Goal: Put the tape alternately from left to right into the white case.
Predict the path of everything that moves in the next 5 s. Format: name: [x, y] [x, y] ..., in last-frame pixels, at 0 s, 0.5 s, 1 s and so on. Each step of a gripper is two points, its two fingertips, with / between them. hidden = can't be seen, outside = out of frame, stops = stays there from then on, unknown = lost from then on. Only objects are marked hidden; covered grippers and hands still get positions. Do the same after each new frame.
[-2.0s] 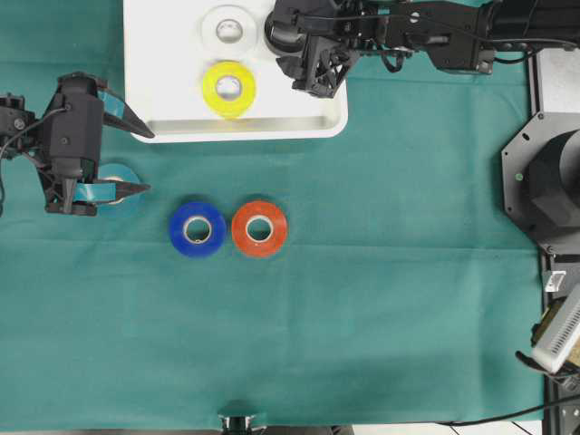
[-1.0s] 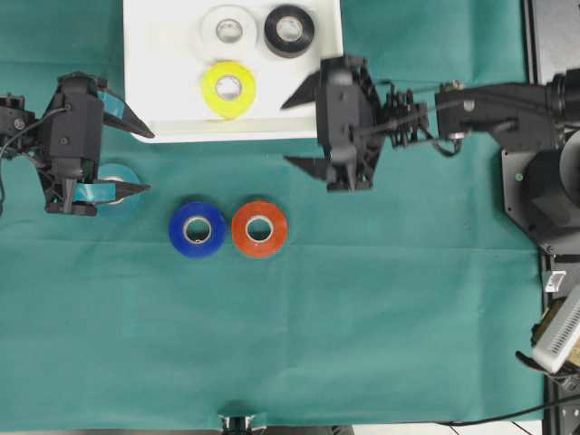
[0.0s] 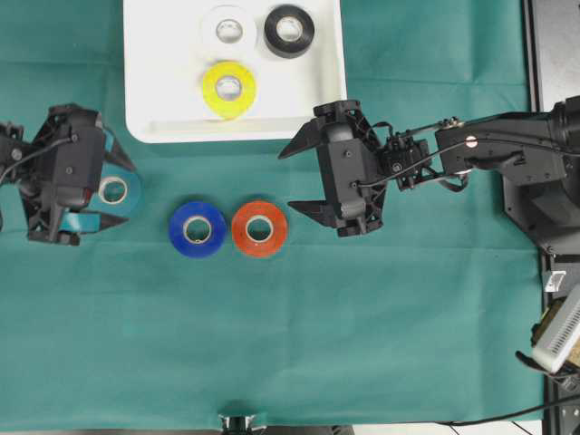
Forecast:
teal tape roll: [114, 189] [114, 189] [114, 189] [114, 189] [115, 190] [117, 191] [126, 173] [140, 144] [153, 99] [167, 85] [175, 96]
robot's left gripper: [136, 162]/[126, 225] [114, 179]/[106, 239] [112, 182]/[105, 241] [125, 186]/[118, 243] [123, 205]/[121, 220] [122, 204]/[120, 220] [133, 198]/[131, 215] [149, 158]/[149, 175] [162, 112]/[163, 129] [177, 94]/[179, 110] [182, 75]/[186, 123]

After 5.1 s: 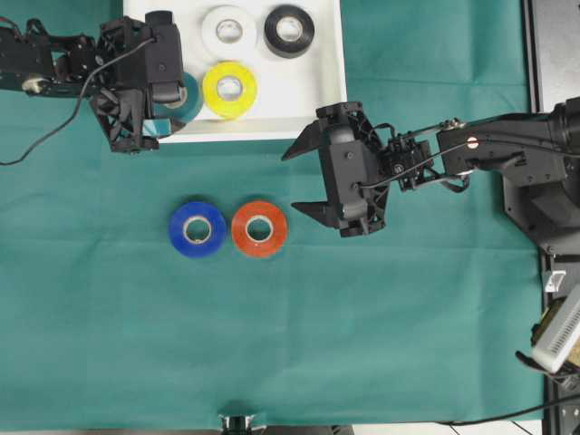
robot's left gripper: [182, 70]/[186, 128] [181, 70]/[186, 129] [170, 72]/[174, 133] [150, 109]/[146, 173] [141, 138]/[133, 201] stops
robot's right gripper: [295, 213]/[288, 154] [295, 213]/[288, 154] [294, 213]/[287, 154] [295, 213]/[288, 154] [294, 214]/[287, 155] [296, 223]/[287, 164] [269, 257]/[255, 199] [229, 267]/[216, 209] [214, 271]/[202, 215] [208, 274]/[199, 220] [203, 269]/[196, 228]

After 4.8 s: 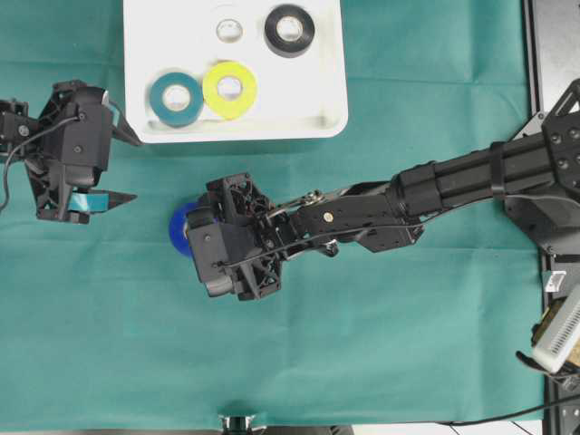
blue tape roll: [198, 229] [196, 228] [193, 226] [191, 220] [197, 214] [232, 162] [271, 106] [288, 82] stops
robot's right gripper: [206, 275]/[197, 221] [197, 253]/[196, 246] [196, 252]/[195, 245] [194, 249]/[193, 242] [198, 243]/[197, 235] [230, 190]/[230, 183] [275, 125]/[276, 118] [287, 105]/[289, 98] [286, 104]/[288, 94] [281, 125]/[293, 73] [295, 131]/[306, 78]

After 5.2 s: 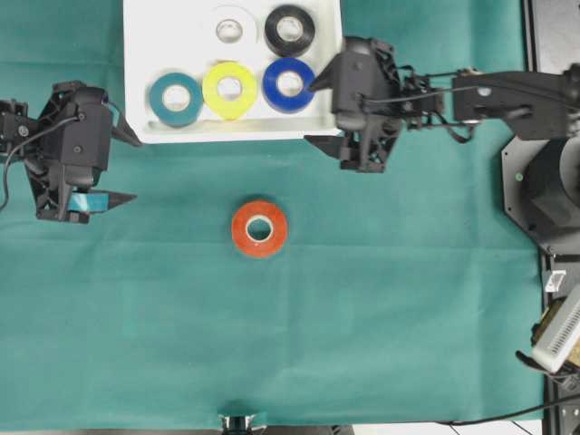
red tape roll: [259, 228] [259, 228] [259, 228] [259, 228] [259, 228] [259, 228] [259, 228] [258, 230] [248, 238] [230, 232] [216, 214]
robot's left gripper: [142, 139]/[134, 202] [144, 139]/[136, 202] [170, 152]/[163, 214] [214, 157]/[216, 217] [233, 167]/[249, 220] [244, 177]/[264, 228] [244, 185]/[265, 233] [251, 211]/[256, 224] [247, 213]/[253, 227] [228, 206]/[233, 220] [215, 187]/[219, 203]
robot's right gripper: [305, 142]/[314, 89] [322, 159]/[328, 105] [320, 160]/[326, 105] [324, 162]/[329, 108] [324, 163]/[329, 109] [328, 166]/[333, 112] stops

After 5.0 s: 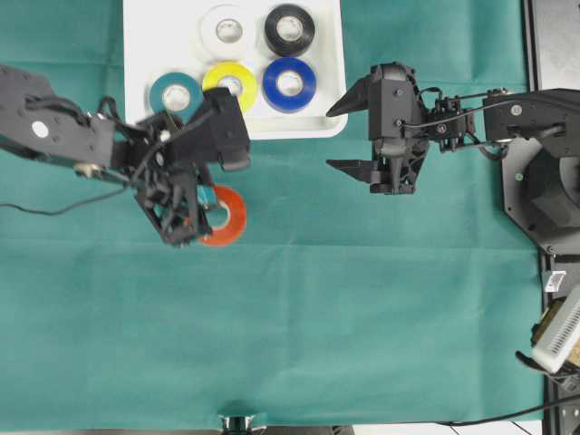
red tape roll: [217, 215] [183, 122] [172, 70] [170, 53] stops
robot's left gripper: [215, 188]/[219, 203] [177, 92]/[182, 106] [164, 31]/[171, 45] [163, 24]/[171, 37] [154, 6]/[179, 57] [156, 10]/[180, 62] [182, 75]/[193, 133] [194, 124]/[196, 185] [190, 135]/[190, 196] [165, 131]/[164, 193] [140, 127]/[138, 190]
robot's right gripper: [329, 167]/[334, 114] [329, 168]/[334, 114] [329, 168]/[334, 114] [329, 168]/[334, 114] [329, 168]/[334, 114] [329, 168]/[334, 114] [329, 168]/[334, 114] [328, 178]/[330, 124] [327, 185]/[328, 131] [333, 182]/[334, 126] [341, 181]/[342, 124]

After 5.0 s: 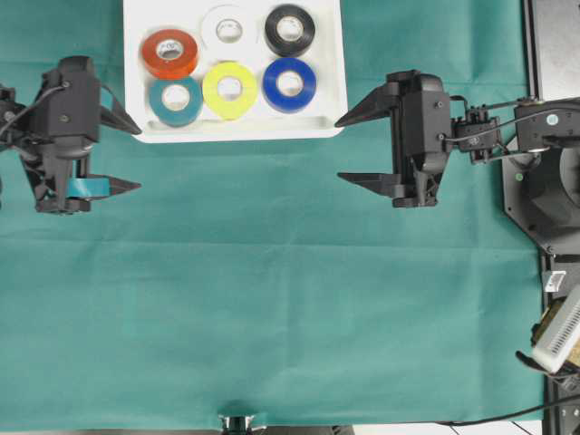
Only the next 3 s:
robot's left gripper: [140, 127]/[139, 190] [113, 123]/[111, 187] [81, 113]/[77, 181] [53, 109]/[48, 179] [28, 106]/[23, 177] [27, 107]/[23, 177] [19, 107]/[15, 177]
robot's right gripper: [341, 181]/[342, 124] [354, 183]/[353, 125] [373, 184]/[372, 124] [391, 183]/[389, 124] [410, 183]/[408, 123] [422, 186]/[420, 128] [434, 189]/[431, 133]

